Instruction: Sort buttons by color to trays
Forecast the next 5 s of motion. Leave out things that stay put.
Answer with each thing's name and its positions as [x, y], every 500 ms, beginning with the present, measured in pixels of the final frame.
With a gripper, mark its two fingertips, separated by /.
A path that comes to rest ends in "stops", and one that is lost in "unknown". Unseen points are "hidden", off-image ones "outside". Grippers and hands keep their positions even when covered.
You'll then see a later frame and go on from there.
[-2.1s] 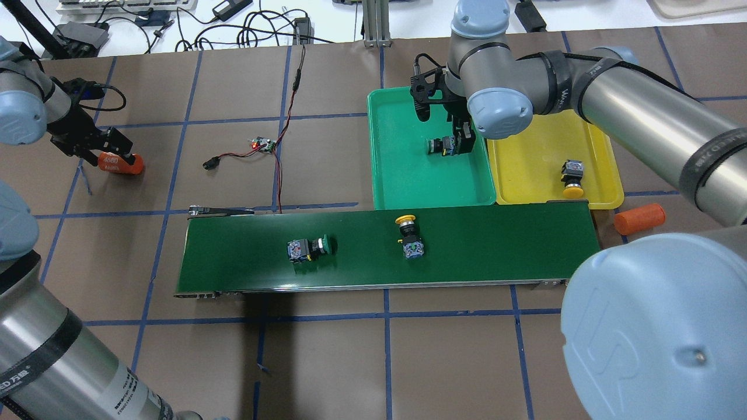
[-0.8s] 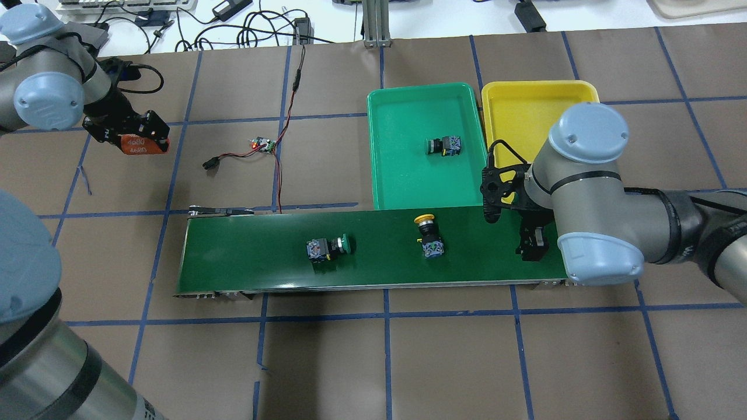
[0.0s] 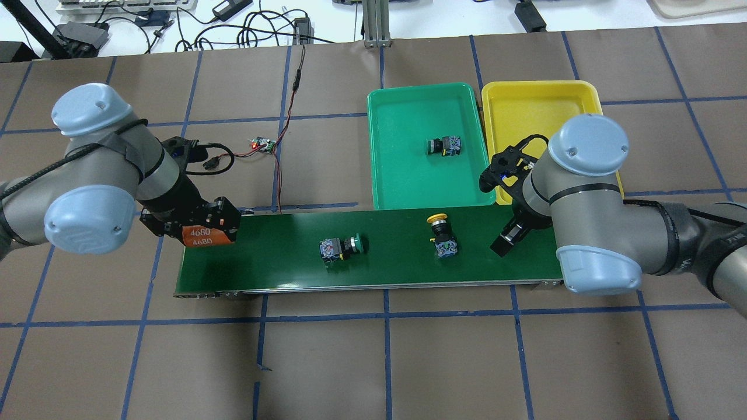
orange cylinder marked 4680: [208, 236] [220, 245] [230, 251] [236, 249] [243, 249] [254, 249] [262, 248] [270, 247] [278, 247] [287, 247] [294, 246]
yellow push button: [442, 236] [451, 235] [459, 234] [467, 234] [475, 234] [487, 233] [489, 197] [512, 155] [534, 145] stops
green push button: [341, 247] [349, 247] [358, 247] [364, 246] [372, 246] [383, 246] [391, 246] [400, 245] [408, 245] [416, 244] [425, 244]
robot's left gripper: [196, 246]/[237, 242] [208, 259]/[249, 255] [201, 251]/[246, 248] [190, 235]/[236, 232] [167, 223]/[220, 221] [163, 211]/[220, 208] [138, 156]/[201, 153] [129, 125]/[192, 123] [133, 128]/[194, 129] [139, 130]/[198, 131] [145, 129]/[203, 129]
robot's right gripper: [499, 244]/[531, 214] [494, 234]/[537, 220] [489, 231]/[534, 222] [467, 227]/[513, 227] [460, 234]/[504, 234] [471, 237]/[496, 236] [475, 203]/[495, 202] [506, 149]/[524, 146] [516, 147]/[542, 142] [511, 172]/[546, 157] [497, 228]/[525, 197]

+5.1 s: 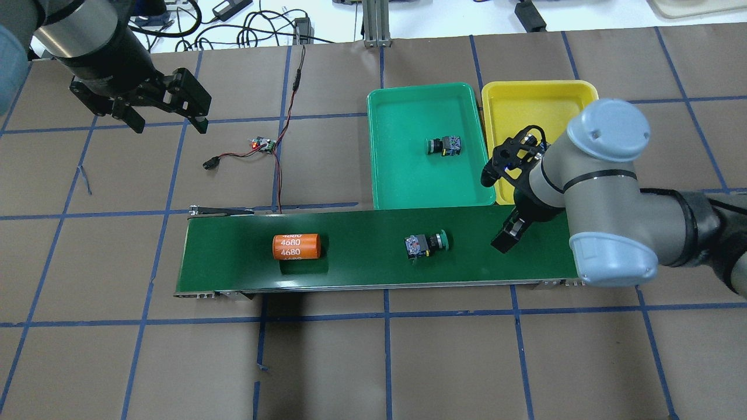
orange cylinder marked 4680: [296, 246] [303, 246] [310, 246] [316, 246] [326, 246] [334, 245] [344, 245] [351, 245] [363, 244] [373, 244] [382, 243]
green push button: [427, 244] [434, 244] [440, 244] [447, 244] [453, 241] [456, 222] [450, 172] stops
robot's right gripper: [496, 239]/[521, 206] [496, 250]/[509, 209] [485, 254]/[491, 211] [460, 255]/[462, 212] [452, 249]/[452, 215] [454, 217]/[454, 198] [447, 179]/[448, 161] [449, 177]/[450, 147] [455, 170]/[457, 126] [493, 204]/[494, 146] [507, 211]/[517, 149]

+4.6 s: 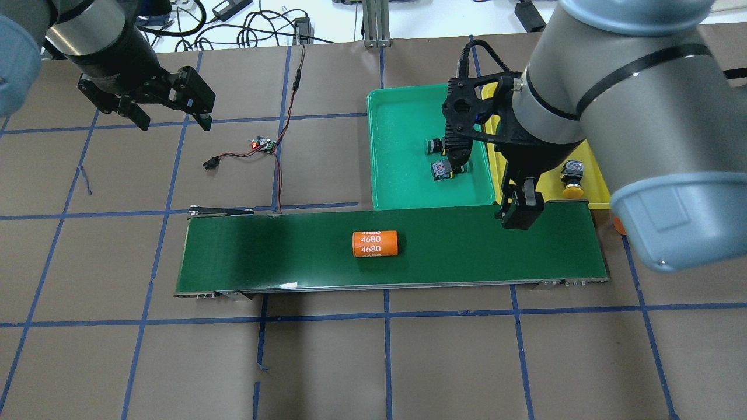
orange cylinder marked 4680: [375, 244] [384, 243] [390, 243] [401, 243] [414, 243] [424, 242] [433, 242] [443, 241] [451, 241] [461, 240] [470, 240]
robot's right gripper: [499, 211]/[500, 151] [509, 207]/[525, 146] [543, 165]/[596, 128] [538, 146]/[608, 148] [518, 134]/[585, 156] [502, 111]/[571, 127] [496, 114]/[565, 122] stops

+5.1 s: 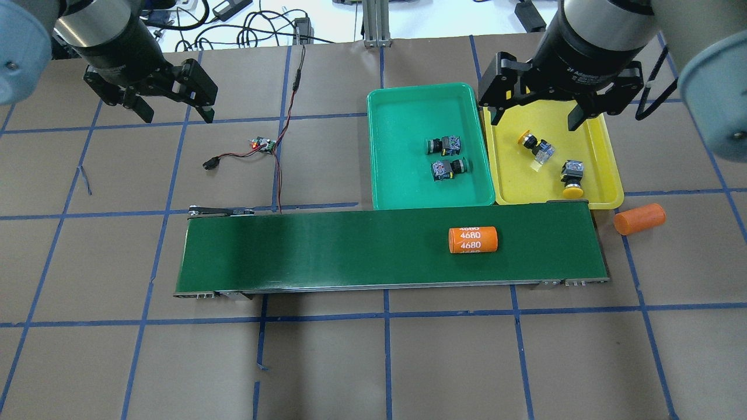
orange cylinder marked 4680: [473, 240] [482, 239] [492, 239] [501, 239] [510, 238] [518, 238] [526, 237] [534, 237] [543, 236] [553, 236] [562, 236]

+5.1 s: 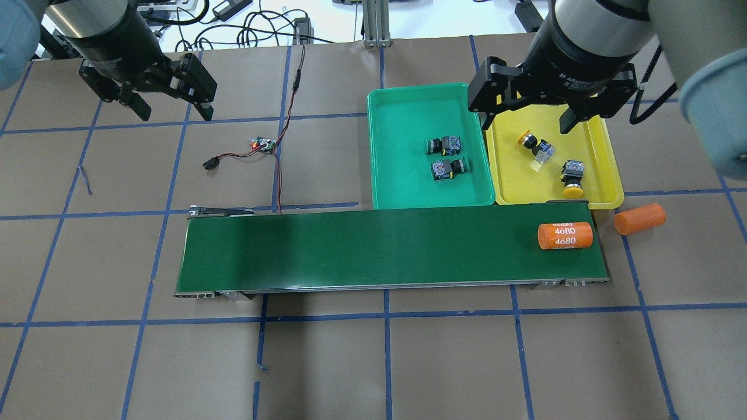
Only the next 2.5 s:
orange cylinder marked 4680: [565, 236] [574, 235] [582, 234] [595, 234] [610, 236] [647, 255]

